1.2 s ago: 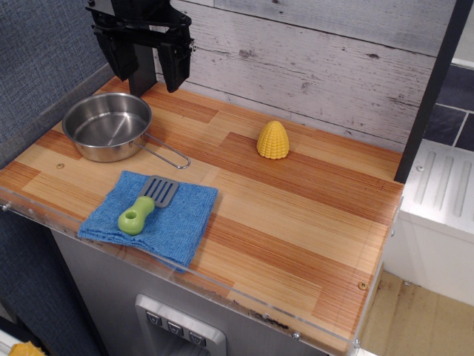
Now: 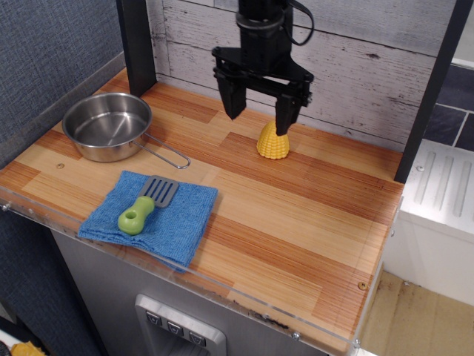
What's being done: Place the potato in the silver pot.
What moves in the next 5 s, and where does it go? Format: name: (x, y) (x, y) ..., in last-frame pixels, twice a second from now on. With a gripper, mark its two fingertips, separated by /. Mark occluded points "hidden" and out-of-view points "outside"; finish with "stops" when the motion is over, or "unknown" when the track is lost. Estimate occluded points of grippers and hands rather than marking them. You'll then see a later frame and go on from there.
yellow toy corn: (273, 141) (273, 141) (273, 141) (253, 118) (234, 94) (197, 75) (123, 87) (98, 116) (105, 131) stops
black robot gripper: (233, 119)/(281, 135) (239, 121)/(285, 136) (240, 133)/(284, 148) (224, 114)/(265, 126) (209, 95)/(246, 103) (176, 80)/(210, 85) (100, 93)/(132, 97) (74, 121)/(106, 126) (86, 123)/(125, 130) (108, 97)/(149, 106) (121, 82)/(164, 91)

